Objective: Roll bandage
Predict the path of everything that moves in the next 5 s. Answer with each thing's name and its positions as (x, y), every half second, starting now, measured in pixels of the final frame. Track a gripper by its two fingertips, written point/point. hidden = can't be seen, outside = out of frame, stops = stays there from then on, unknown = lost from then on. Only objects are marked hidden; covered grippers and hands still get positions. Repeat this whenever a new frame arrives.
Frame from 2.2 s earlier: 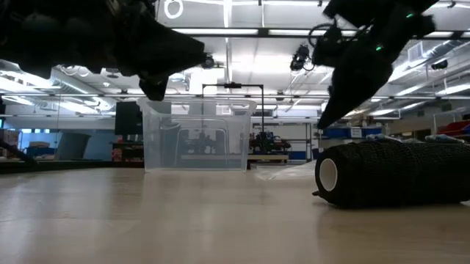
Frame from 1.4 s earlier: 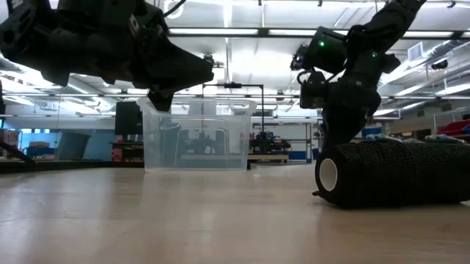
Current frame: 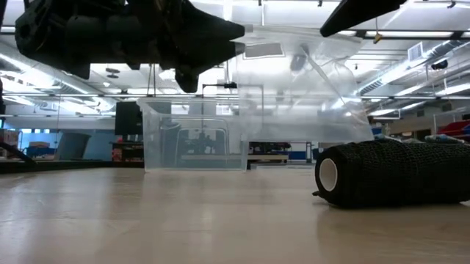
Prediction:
clear plastic zip bag: (303, 86) (303, 89) (303, 93) (301, 97) (300, 101) (298, 105) (295, 107) (298, 107) (301, 107) (296, 108) (299, 105)
robot's left gripper: (245, 48)/(244, 32) (245, 36)/(244, 25) (249, 24)/(249, 24) (248, 45)/(248, 45) (248, 43)/(248, 43) (248, 43)/(248, 43) (248, 41)/(248, 41) (247, 38)/(247, 38) (247, 43)/(247, 43) stops
robot's right gripper: (323, 33)/(323, 33) (327, 30)/(327, 30) (333, 28)/(332, 29) (321, 6)/(319, 9) (312, 37)/(312, 37) (319, 44)/(319, 44) (314, 51)/(314, 51) (317, 46)/(317, 47) (334, 33)/(329, 41) (317, 60)/(315, 64) (335, 49)/(334, 49)

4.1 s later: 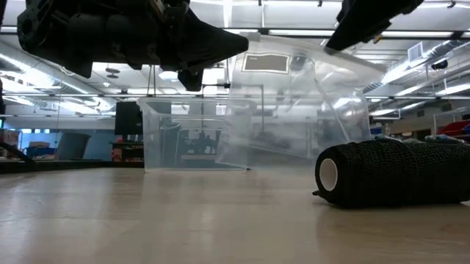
robot's right gripper: (332, 44)/(327, 51) (313, 62)/(312, 66) (335, 42)/(335, 43) (330, 21)/(322, 33) outside/(324, 6) (320, 43)/(320, 44) (314, 50)/(314, 50) (317, 49)/(317, 49) (318, 37)/(318, 37) (321, 44)/(321, 44) (320, 47)/(320, 47)

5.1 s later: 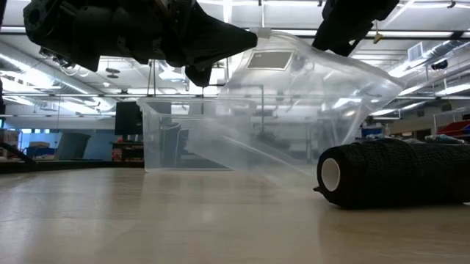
clear plastic zip bag: (295, 113) (292, 112) (267, 111) (254, 114) (281, 121) (289, 118) (292, 118) (293, 118) (287, 117) (282, 118) (289, 119)
robot's right gripper: (317, 48)/(317, 48) (306, 48)/(306, 48) (297, 51)/(297, 51) (299, 41)/(299, 42) (297, 46)/(297, 46) (306, 50)/(306, 50) (312, 45)/(312, 45) (311, 40)/(311, 40) (308, 50)/(307, 52) (304, 15)/(295, 37) (305, 36)/(303, 40)

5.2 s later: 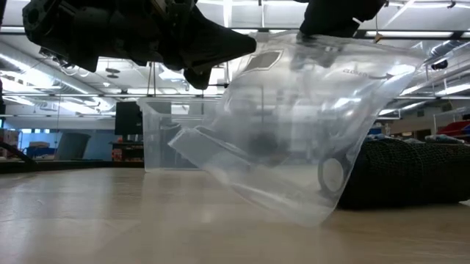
clear plastic zip bag: (292, 120) (305, 118) (309, 117) (311, 116) (266, 116) (264, 100) (250, 72) (267, 63) (289, 80) (294, 96) (286, 92)
robot's left gripper: (255, 45)/(255, 45) (255, 45)/(255, 45) (255, 45)/(255, 45) (255, 45)/(255, 45) (255, 43)/(255, 43) (254, 47)/(254, 47) (290, 15)/(290, 15) (280, 18)/(280, 18) (286, 20)/(286, 20) (289, 8)/(289, 8) (289, 7)/(289, 7)
robot's right gripper: (306, 32)/(303, 38) outside/(306, 11) (309, 32)/(309, 33) (307, 41)/(307, 42) (280, 77)/(280, 77) (273, 76)/(273, 76) (272, 44)/(266, 64) (287, 6)/(277, 43) (291, 23)/(290, 25) (287, 31)/(284, 44) (303, 2)/(291, 29)

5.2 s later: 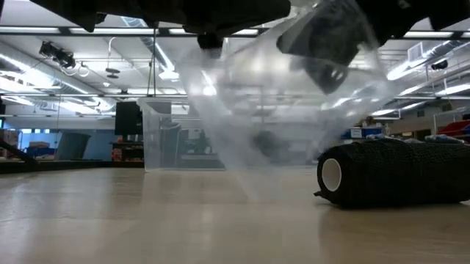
clear plastic zip bag: (283, 91) (235, 52) (236, 60) (213, 23) (209, 26) (214, 13) (221, 55) (236, 90) (248, 104) (240, 115) (231, 119)
robot's left gripper: (289, 7)/(289, 7) (290, 1)/(290, 1) (285, 10)/(285, 10) (285, 12)/(285, 12) (286, 6)/(286, 6) outside outside outside (208, 21)/(208, 21) (180, 18)/(180, 18) (180, 18)/(180, 18)
robot's right gripper: (284, 42)/(283, 45) (250, 36)/(249, 39) outside/(265, 49) outside outside/(246, 42) outside/(255, 33) outside/(272, 36) outside/(272, 49) outside/(280, 7) (432, 43)/(368, 80) (452, 178)/(390, 174)

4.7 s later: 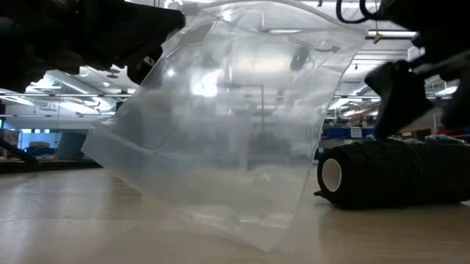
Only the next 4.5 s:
clear plastic zip bag: (231, 119) (232, 120) (231, 120) (226, 118) (221, 115) (212, 119) (206, 96) (204, 57) (203, 42) (202, 33)
black bandage roll: (397, 174) (386, 173) (366, 81) (347, 60) (327, 39) (320, 33) (319, 43) (318, 42) (297, 35) (270, 28)
robot's left gripper: (180, 18)/(180, 18) (180, 18)/(180, 18) (178, 14)/(178, 14) (186, 18)/(186, 18) (197, 25)/(197, 25) (211, 26)/(211, 26) (244, 27)/(244, 27) (276, 34)/(276, 34) (281, 27)/(281, 27) (280, 29)/(280, 29)
robot's right gripper: (446, 119)/(379, 133) (428, 198)/(395, 193) (396, 105)/(389, 106) (342, 29)/(336, 33) (351, 57)/(344, 60) (349, 56)/(342, 61) (353, 60)/(346, 65) (352, 66)/(346, 72) (327, 53)/(324, 61) (326, 36)/(322, 49)

